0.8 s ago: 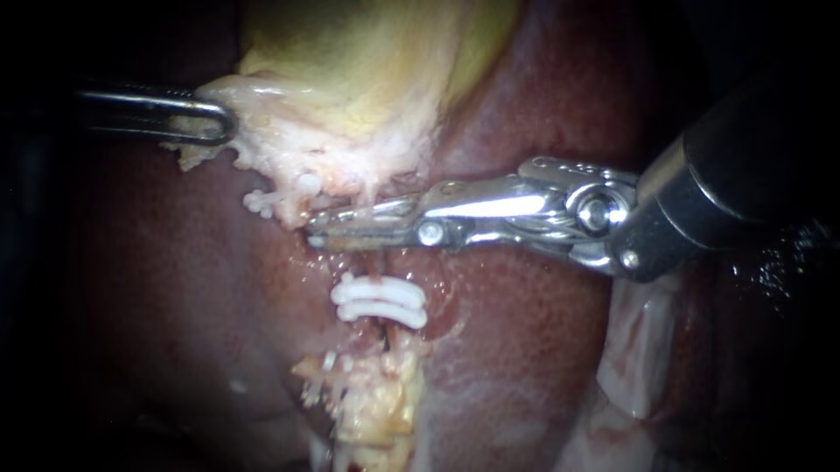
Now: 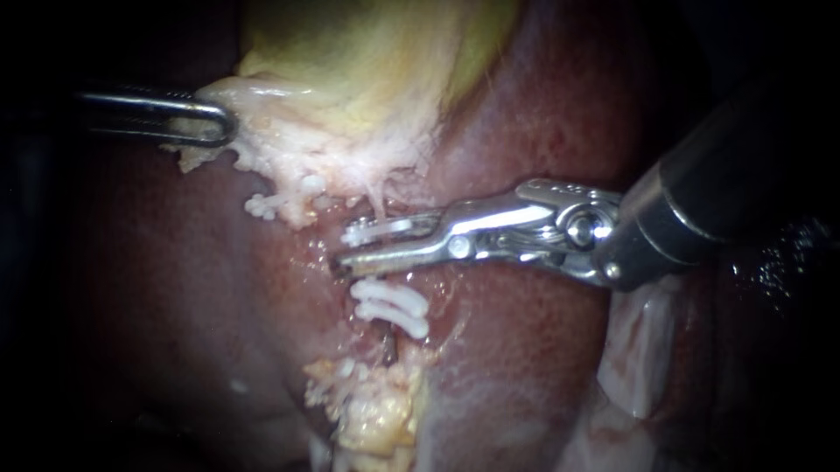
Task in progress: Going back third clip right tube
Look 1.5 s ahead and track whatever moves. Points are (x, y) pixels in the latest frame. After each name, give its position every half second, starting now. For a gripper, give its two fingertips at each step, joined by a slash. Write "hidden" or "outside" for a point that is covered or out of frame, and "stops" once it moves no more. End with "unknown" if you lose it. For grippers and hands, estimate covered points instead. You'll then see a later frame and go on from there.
white surgical clip: (375, 232) (377, 227) (375, 227) (403, 229)
white surgical clip: (391, 316) (387, 320) (388, 317) (408, 315)
yellow-green gallbladder: (358, 87) (358, 87) (358, 87) (376, 92)
left gripper: (235, 128)/(228, 119) (235, 128)/(228, 119) (235, 130)/(228, 121) (270, 146)/(263, 136)
right gripper: (344, 232)/(333, 265) (398, 224)/(395, 282) (474, 241)/(471, 320) (492, 233)/(492, 313)

